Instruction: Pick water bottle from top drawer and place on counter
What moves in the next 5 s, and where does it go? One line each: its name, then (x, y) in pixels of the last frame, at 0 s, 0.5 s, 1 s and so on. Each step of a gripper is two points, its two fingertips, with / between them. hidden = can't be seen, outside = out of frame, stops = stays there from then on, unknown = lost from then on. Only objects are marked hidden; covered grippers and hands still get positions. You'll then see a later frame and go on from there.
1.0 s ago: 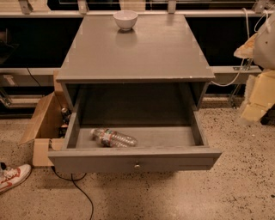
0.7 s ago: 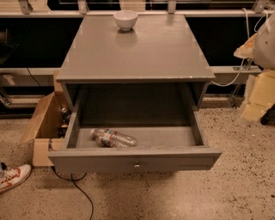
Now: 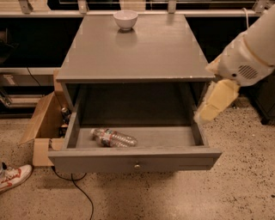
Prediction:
clear plastic water bottle: (114, 138) (114, 138) (114, 138) (114, 138) (114, 138) (114, 138) (114, 138) (114, 138) (114, 138) (116, 137) (122, 131)
robot gripper with yellow fingers: (199, 122)/(196, 115) (178, 120)/(175, 114) (168, 120)/(167, 114) (148, 122)/(147, 117) (127, 125)/(127, 119) (123, 128)/(123, 122) (114, 135)/(114, 128) (106, 139)/(108, 131) (103, 143)/(105, 133) (105, 143)/(107, 134) (111, 137)/(113, 128)

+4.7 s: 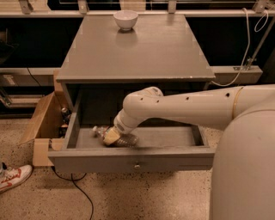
clear plastic water bottle: (116, 137) (124, 129) (143, 117) (159, 107) (160, 104) (163, 81) (166, 58) (165, 43) (155, 43) (149, 43) (149, 47)
robot gripper with yellow fingers: (106, 143)/(107, 134) (114, 134)/(116, 125) (133, 122)/(135, 112) (149, 112)/(151, 101) (150, 108)/(152, 98) (152, 85)/(154, 75) (155, 62)/(156, 52) (154, 46)/(155, 37) (145, 46)/(146, 37) (140, 45)/(141, 37) (137, 46)/(138, 37)

